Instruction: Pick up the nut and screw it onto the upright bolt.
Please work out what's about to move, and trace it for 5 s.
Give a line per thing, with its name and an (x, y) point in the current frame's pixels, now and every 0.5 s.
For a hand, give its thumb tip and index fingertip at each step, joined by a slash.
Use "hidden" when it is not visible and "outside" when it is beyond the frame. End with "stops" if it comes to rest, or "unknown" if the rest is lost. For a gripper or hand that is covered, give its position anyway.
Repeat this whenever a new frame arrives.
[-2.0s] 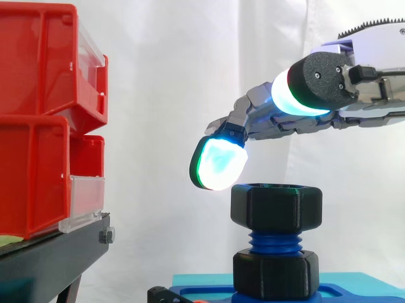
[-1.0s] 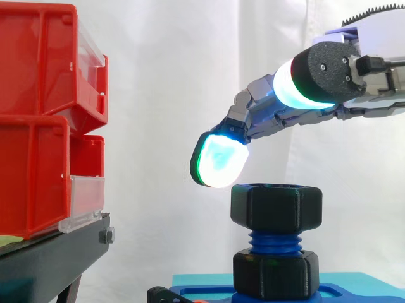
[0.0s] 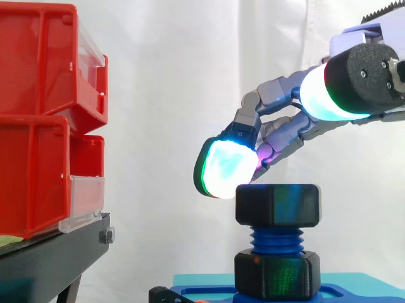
five-fingered robot hand: (303, 97)/(220, 194) (306, 152)/(271, 218) (293, 125)/(252, 194) (278, 102)/(230, 174) (262, 101)/(204, 178) (277, 122)/(210, 201) (284, 132)/(214, 205) (288, 146)/(224, 212) (288, 152)/(235, 216) (282, 139)/(237, 208) (277, 126)/(240, 199)

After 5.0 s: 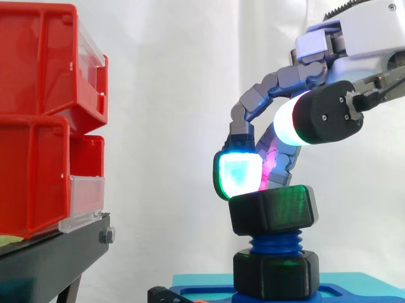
black hex nut: (273, 210) (273, 210) (273, 210) (275, 211) (279, 216) (275, 220) (275, 220) (275, 220) (275, 220) stops
five-fingered robot hand: (277, 126)/(240, 199) (267, 93)/(215, 177) (273, 82)/(190, 171) (281, 122)/(202, 208) (291, 150)/(223, 221) (288, 164)/(264, 230) (270, 130)/(225, 201) (254, 113)/(195, 190) (250, 141)/(191, 226) (265, 163)/(204, 239) (274, 180)/(224, 251)

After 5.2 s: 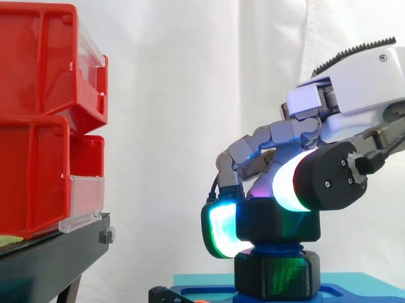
five-fingered robot hand: (275, 186)/(234, 255) (267, 163)/(230, 234) (259, 140)/(219, 211) (259, 126)/(211, 207) (271, 117)/(215, 212) (276, 134)/(245, 219) (280, 150)/(274, 225) (264, 101)/(237, 181) (248, 80)/(191, 159) (252, 120)/(177, 192) (300, 162)/(204, 234)

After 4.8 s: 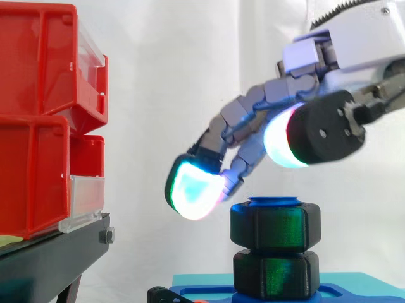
five-fingered robot hand: (267, 141)/(190, 216) (317, 173)/(214, 243) (314, 178)/(233, 246) (302, 170)/(247, 240) (286, 139)/(230, 217) (270, 107)/(213, 194) (264, 94)/(209, 184) (270, 109)/(227, 194) (277, 125)/(244, 203) (281, 137)/(259, 211) (276, 127)/(261, 201)

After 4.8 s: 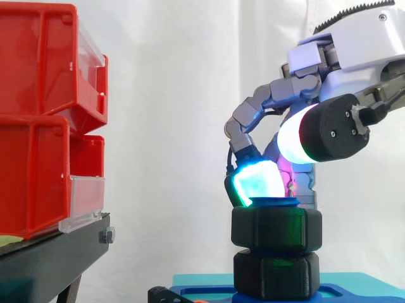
five-fingered robot hand: (280, 141)/(267, 213) (270, 107)/(252, 183) (255, 96)/(206, 171) (260, 124)/(196, 205) (268, 138)/(205, 220) (272, 150)/(228, 227) (274, 154)/(249, 227) (271, 139)/(270, 208) (261, 124)/(247, 192) (244, 115)/(193, 187) (241, 124)/(177, 199)

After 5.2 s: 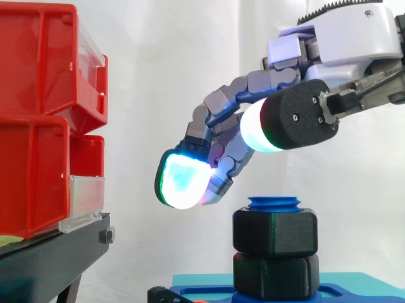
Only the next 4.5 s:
five-fingered robot hand: (243, 129)/(178, 205) (253, 143)/(192, 219) (266, 153)/(209, 230) (277, 162)/(223, 238) (274, 169)/(244, 242) (278, 155)/(270, 220) (264, 120)/(248, 187) (257, 130)/(217, 205) (261, 155)/(206, 233) (266, 158)/(208, 237)

